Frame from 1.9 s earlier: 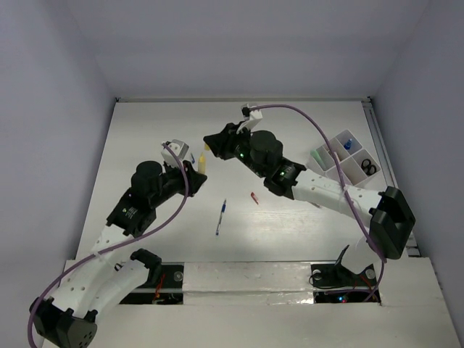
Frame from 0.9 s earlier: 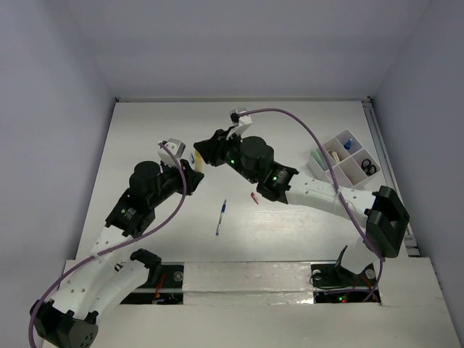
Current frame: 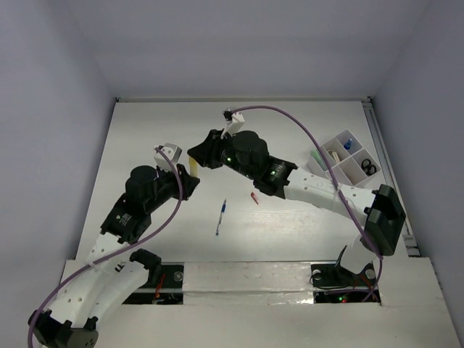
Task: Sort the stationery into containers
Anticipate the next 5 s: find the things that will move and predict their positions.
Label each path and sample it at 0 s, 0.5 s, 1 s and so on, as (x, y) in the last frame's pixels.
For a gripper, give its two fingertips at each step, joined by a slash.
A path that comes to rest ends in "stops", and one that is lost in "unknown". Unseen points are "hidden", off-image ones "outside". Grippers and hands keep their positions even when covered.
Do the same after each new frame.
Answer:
yellow highlighter: (194, 170) (194, 170) (196, 168) (199, 170) (201, 172) (205, 173) (216, 163) (232, 169) (234, 171) hidden hidden
yellow highlighter cap: (192, 157) (192, 157) (195, 155) (198, 158) (201, 161) hidden (217, 150) (232, 152) (234, 154) hidden hidden
robot's left gripper: (195, 177)/(197, 177) (194, 176)/(197, 177) (198, 174)/(200, 175) (198, 173)/(201, 174) (201, 176)/(204, 178) (203, 182)/(206, 183) (213, 168)/(215, 169) (235, 177)/(237, 179) (238, 179)/(239, 181) (214, 165)/(231, 182) (193, 164)/(216, 176)
robot's right gripper: (188, 153)/(192, 152) (189, 153)/(194, 152) (190, 152)/(195, 150) (191, 155)/(196, 153) (195, 160)/(200, 158) (199, 165)/(204, 164) (239, 155)/(253, 152) (239, 171)/(247, 156) (231, 161)/(231, 161) (254, 130)/(256, 129) (330, 130)/(333, 131)

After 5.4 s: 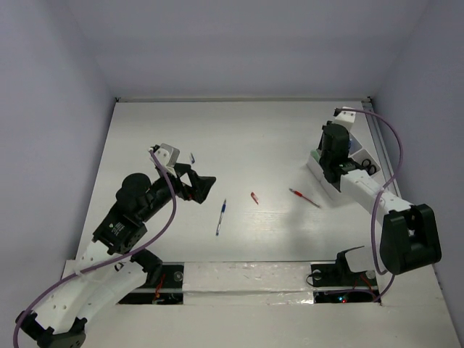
blue pen cap: (192, 158) (192, 158) (192, 158) (192, 158) (192, 158) hidden hidden (224, 170) (228, 172) (228, 176) (228, 180)
robot's left gripper: (191, 165)/(215, 177) (191, 165)/(215, 177) (190, 165)/(214, 176) (165, 160)/(193, 163) (152, 158)/(181, 156) (154, 157)/(182, 156) (155, 157)/(184, 157) (183, 159)/(206, 161) (213, 170)/(220, 170) (220, 174)/(225, 173) (224, 177)/(226, 176)
robot's right gripper: (331, 134)/(335, 135) (329, 143)/(332, 143) (317, 143)/(336, 146) (250, 146)/(262, 145) (191, 153)/(202, 149) (189, 162)/(196, 159) (206, 167)/(207, 166) (226, 170)/(227, 169) (230, 176)/(231, 175) (228, 182)/(228, 181) (227, 183)/(228, 182)

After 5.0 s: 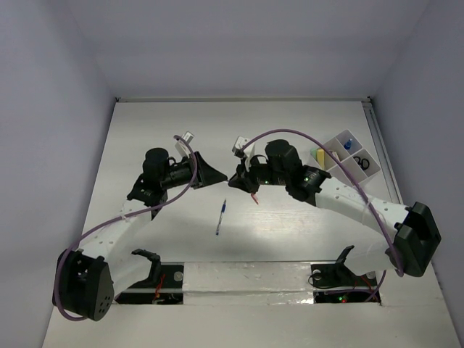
blue pen cap: (228, 181) (228, 181) (217, 170) (210, 169) (206, 169) (205, 169) (204, 169) (211, 168) (236, 176) (255, 187) (256, 194)
robot's left gripper: (224, 177)/(227, 177) (225, 177)/(226, 176) (213, 168)/(213, 168) (200, 166)/(200, 166) (203, 168)/(203, 168) (200, 167)/(200, 167) (200, 168)/(201, 168) (203, 171)/(203, 171) (207, 197)/(212, 196) (212, 213)/(220, 212) (217, 213)/(222, 213)
robot's right gripper: (227, 183)/(228, 182) (228, 181)/(228, 180) (225, 191)/(235, 177) (215, 171)/(217, 165) (209, 164)/(209, 161) (208, 165)/(208, 163) (205, 169)/(205, 168) (209, 170)/(209, 169) (244, 164)/(245, 164) (256, 185)/(257, 184) (256, 191)/(257, 191)

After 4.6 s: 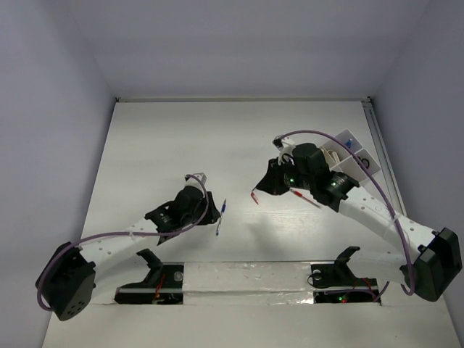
blue pen cap: (255, 189) (256, 195) (255, 196) (257, 196) (259, 197) (258, 197) (257, 197) (257, 198) (259, 199) stops
blue pen: (221, 217) (221, 217) (223, 218) (228, 221) (232, 223) (236, 223) (243, 219) (247, 218) stops
robot's left gripper: (211, 213)/(218, 213) (217, 215)/(222, 215) (223, 213)/(227, 213) (227, 214)/(235, 215) (234, 218)/(235, 218) (234, 217)/(235, 217) (250, 211)/(251, 211) stops
robot's right gripper: (256, 186)/(257, 185) (256, 193)/(257, 192) (255, 194)/(256, 193) (259, 195)/(259, 194) (260, 194)/(261, 194) (262, 196)/(263, 196) (261, 191)/(261, 190) (259, 197)/(259, 197) (265, 194)/(265, 194) stops

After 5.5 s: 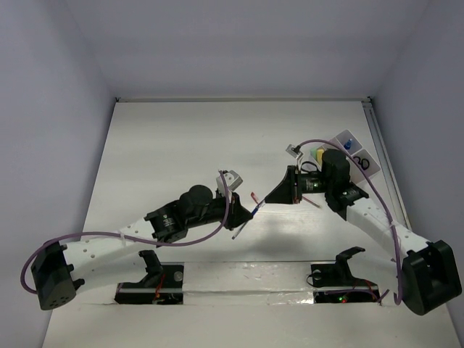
blue pen cap: (262, 202) (262, 203) (262, 201) (262, 200) (261, 202) (260, 204) (260, 201) (260, 194) (261, 198) (261, 209) (262, 215)
blue pen: (247, 220) (247, 220) (246, 220) (246, 220) (246, 219) (247, 218) (245, 217) (242, 215) (241, 210) (242, 204) (244, 198)
robot's left gripper: (251, 214)/(252, 215) (251, 214)/(252, 214) (249, 213)/(250, 213) (250, 214)/(251, 214) (251, 213)/(251, 214) (251, 212)/(252, 212) (250, 211)/(251, 212) (247, 209)/(248, 210) (245, 209)/(246, 210) (246, 198)/(247, 198) (246, 191)/(247, 191)
robot's right gripper: (265, 200)/(265, 200) (264, 201)/(264, 200) (266, 194)/(266, 194) (266, 196)/(266, 196) (266, 197)/(266, 197) (263, 202)/(263, 201) (262, 203)/(262, 202) (264, 194)/(264, 194) (265, 189)/(265, 189) (263, 205)/(263, 205) (262, 213)/(265, 213)

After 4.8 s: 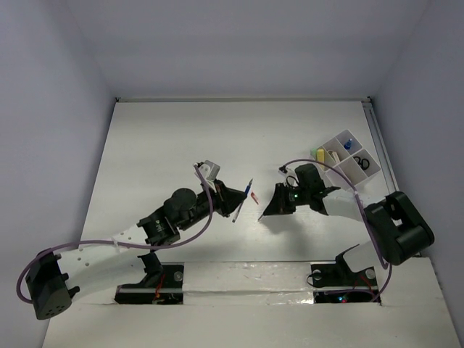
blue pen: (243, 200) (244, 197) (244, 196) (249, 193) (250, 189) (248, 183) (245, 184) (232, 179) (226, 178) stops
robot's left gripper: (244, 193)/(245, 193) (245, 192)/(246, 192) (244, 186)/(245, 186) (250, 188)/(251, 189) (250, 188)/(257, 194) (252, 187)/(255, 190) (251, 190)/(252, 191) (236, 182)/(237, 183) stops
robot's right gripper: (262, 213)/(263, 213) (260, 208)/(269, 208) (261, 184)/(269, 177) (243, 185)/(246, 183) (244, 176)/(244, 176) (243, 168)/(243, 168) (242, 173)/(246, 168) (262, 197)/(262, 197) (255, 218)/(266, 220) (257, 212)/(267, 214) (261, 208)/(266, 208)

